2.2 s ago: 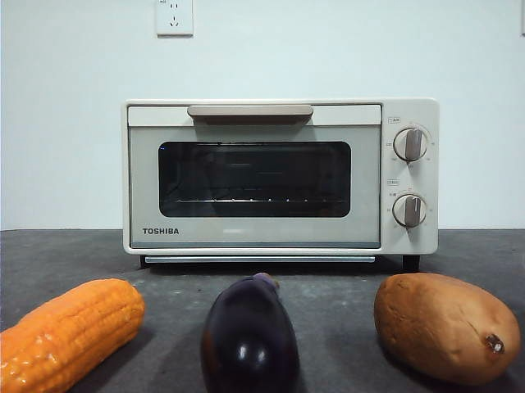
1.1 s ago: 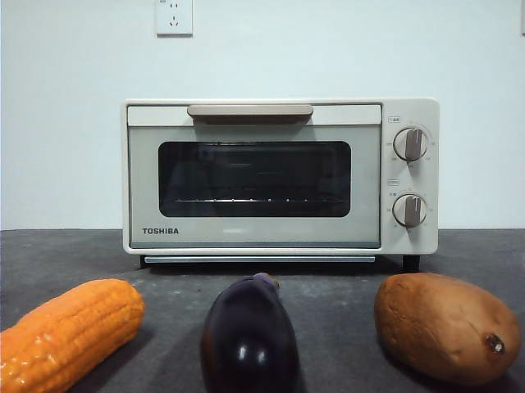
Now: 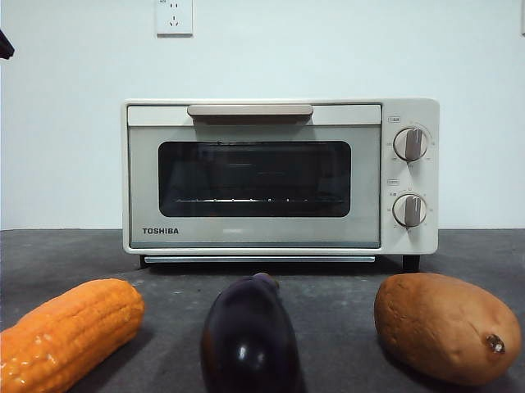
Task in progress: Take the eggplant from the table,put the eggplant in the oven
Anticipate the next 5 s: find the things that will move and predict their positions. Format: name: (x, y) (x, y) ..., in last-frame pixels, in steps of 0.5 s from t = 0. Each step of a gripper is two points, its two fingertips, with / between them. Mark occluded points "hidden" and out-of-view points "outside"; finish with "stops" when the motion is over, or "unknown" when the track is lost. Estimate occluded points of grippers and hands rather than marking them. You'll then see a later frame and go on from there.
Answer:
purple eggplant: (249, 337) (249, 337) (249, 337) (271, 326) hidden hidden hidden hidden hidden hidden (273, 119)
oven door with glass window: (254, 176) (254, 176) (254, 176) (254, 176) (254, 176) (254, 176) (254, 176) (253, 180) (249, 224) (245, 266) (245, 270)
left gripper: (8, 58)/(14, 52) (16, 58)/(21, 52) (15, 59)/(21, 53) (14, 60)/(20, 54) (52, 59)/(58, 53) (160, 74)/(165, 69) (235, 99)/(240, 95) (224, 95)/(231, 91) (180, 58)/(188, 53) (101, 75)/(108, 70) (28, 147)/(36, 141)
right gripper: outside (374, 1)/(410, 10) (254, 122)/(328, 172) (213, 286)/(297, 290) outside outside outside outside outside outside (237, 137)/(253, 127)

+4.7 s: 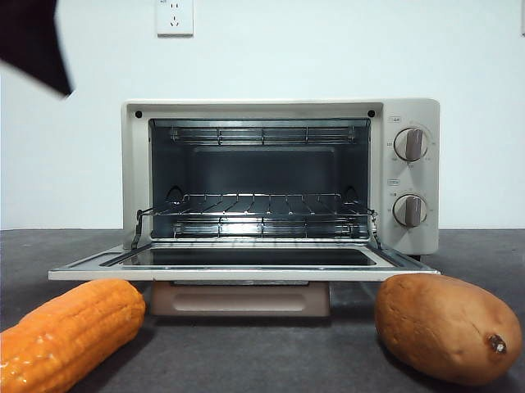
purple eggplant: hidden (273, 120) (284, 182) (276, 186) (267, 188) (264, 188) (264, 188) (264, 187) (264, 178) stops
oven door with glass window: (245, 270) (245, 270) (245, 270) (245, 270) (245, 270) (245, 270) (245, 270) (245, 267) (248, 230) (255, 178) (255, 176)
left gripper: (66, 96)/(72, 91) (6, 178)/(14, 171) (13, 170)/(21, 165) (13, 172)/(21, 165) (26, 228)/(34, 222) (40, 292)/(47, 286) (58, 303)/(65, 292) (72, 296)/(80, 286) (92, 253)/(99, 245) (134, 146)/(139, 140) (85, 74)/(91, 68)
right gripper: outside (238, 138)/(253, 128) (264, 205)/(269, 192) (251, 206)/(258, 189) (236, 146)/(246, 131) outside outside outside outside outside (484, 146)/(523, 156)

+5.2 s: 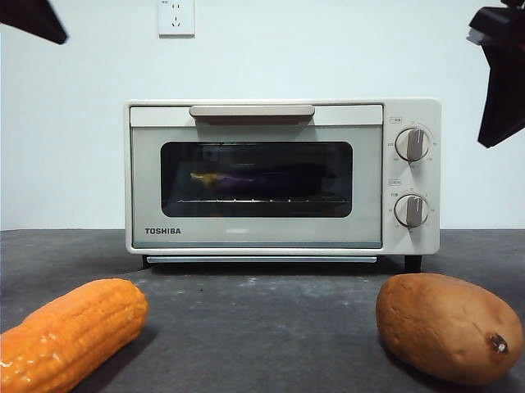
right gripper: (484, 146)/(523, 156) (492, 169)/(523, 178) (491, 167)/(523, 177) (491, 168)/(523, 178) (491, 166)/(523, 176) outside outside outside outside outside outside

